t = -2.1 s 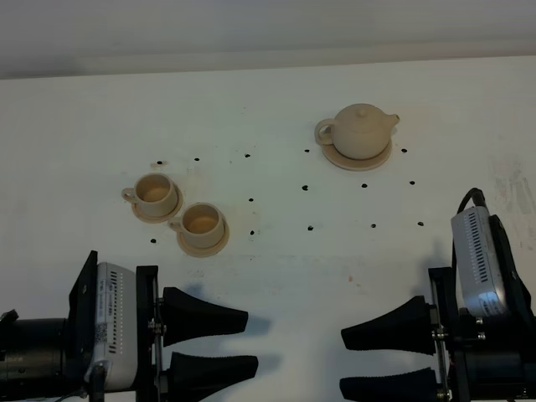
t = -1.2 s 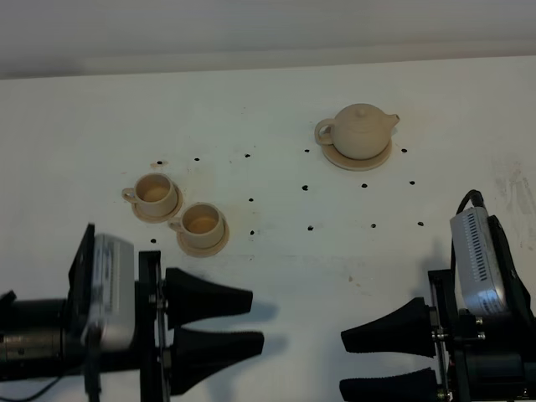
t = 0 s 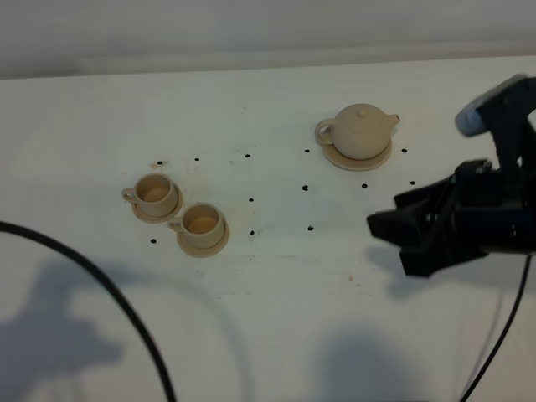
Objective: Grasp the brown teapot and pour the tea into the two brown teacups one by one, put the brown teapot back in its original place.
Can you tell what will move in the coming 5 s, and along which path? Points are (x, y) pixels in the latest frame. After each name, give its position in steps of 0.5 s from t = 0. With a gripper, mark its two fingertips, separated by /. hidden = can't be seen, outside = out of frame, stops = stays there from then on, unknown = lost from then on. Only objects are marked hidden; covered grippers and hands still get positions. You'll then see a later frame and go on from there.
right gripper: (395, 202)/(368, 224) (395, 166)/(366, 187) (390, 156)/(361, 176) (385, 146)/(356, 166) (379, 137)/(351, 155) (368, 123)/(341, 142) (352, 112)/(330, 132) (341, 109)/(325, 129) (334, 109)/(325, 128) (324, 117)/(323, 138) (313, 123)/(318, 143)

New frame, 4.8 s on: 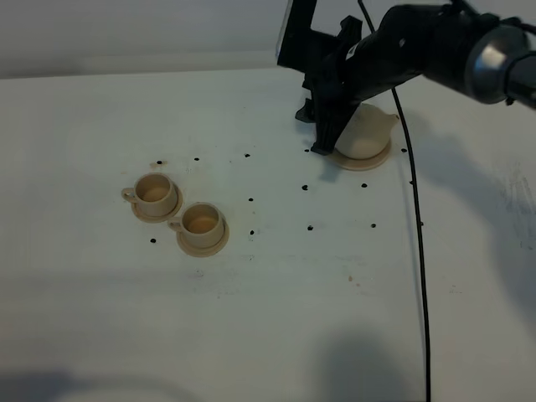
brown teapot: (358, 131) (358, 132) (358, 132) (358, 133) (357, 134) (354, 135) (353, 136) (352, 137) (349, 137) stops
right gripper: (318, 120)/(322, 142) (307, 128)/(313, 146) (310, 133)/(319, 150) (314, 138)/(324, 154) (317, 145)/(327, 158) (322, 150)/(336, 160) (321, 151)/(337, 159) (319, 149)/(335, 157) (323, 157)/(342, 165) (335, 165)/(355, 171) (353, 174)/(374, 178)

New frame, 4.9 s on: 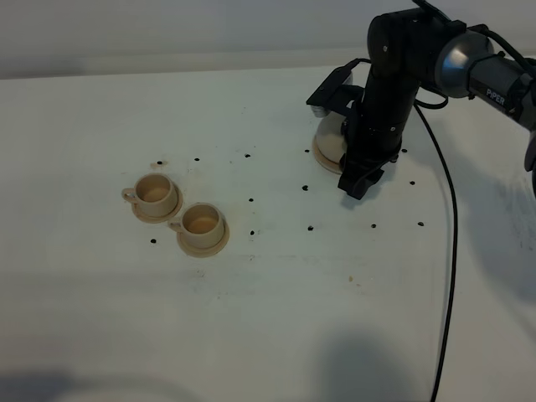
brown teapot: (346, 137) (346, 137) (346, 137) (346, 137) (346, 137) (346, 137) (346, 137) (346, 137) (346, 137) (345, 135) (340, 125)
right gripper: (353, 174)/(374, 178) (357, 172)/(378, 175) (371, 165)/(397, 153) (367, 163)/(394, 153) (363, 161)/(390, 152) (360, 161)/(387, 152) (357, 160)/(383, 149) (358, 159)/(382, 149) (362, 160)/(381, 150) (366, 157)/(375, 152) (362, 146)/(369, 142)

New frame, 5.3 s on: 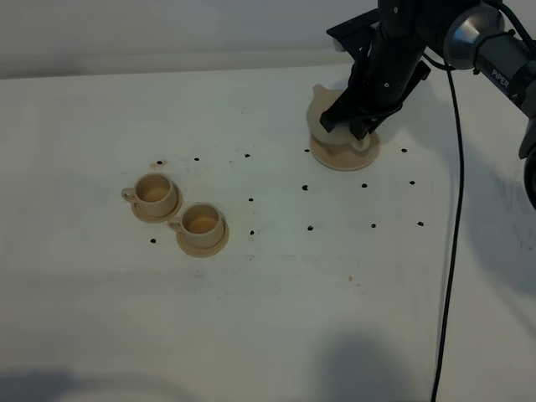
brown teapot: (337, 118) (254, 130) (191, 153) (195, 171) (194, 165) (192, 163) (190, 163) (189, 163) (191, 163) (189, 162) (188, 159)
right gripper: (358, 137)/(365, 134) (285, 147)/(289, 142) (227, 169)/(231, 163) (232, 181)/(234, 175) (231, 172)/(234, 166) (229, 167)/(231, 161) (228, 161)/(230, 156) (228, 156)/(229, 150) (229, 153)/(230, 147) (225, 146)/(227, 140) (221, 139)/(223, 133)

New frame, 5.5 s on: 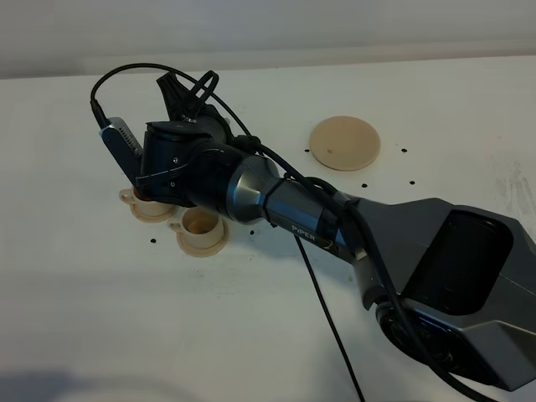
right gripper: (218, 131)/(219, 126) (216, 129)/(218, 123) (213, 128)/(214, 122) (212, 127)/(214, 121) (209, 126)/(211, 121) (209, 129)/(211, 124) (212, 135)/(214, 129) (218, 142)/(219, 136) (222, 149)/(224, 143) (225, 151)/(227, 146) (229, 162)/(231, 156)

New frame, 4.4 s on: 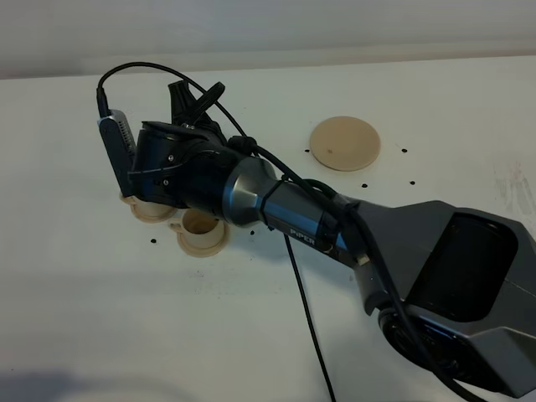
brown teapot: (188, 162) (191, 159) (193, 164) (194, 166) (200, 170) (202, 167) (210, 162) (187, 153) (219, 190) (244, 203) (248, 192)
right gripper: (224, 150)/(225, 144) (228, 157)/(230, 151) (230, 172)/(233, 166) (231, 178)/(234, 172) (237, 182)/(239, 176) (239, 180)/(241, 174) (246, 176)/(248, 170) (227, 167)/(229, 161) (260, 203)/(262, 198) (288, 208)/(291, 201) (289, 188)/(291, 181)

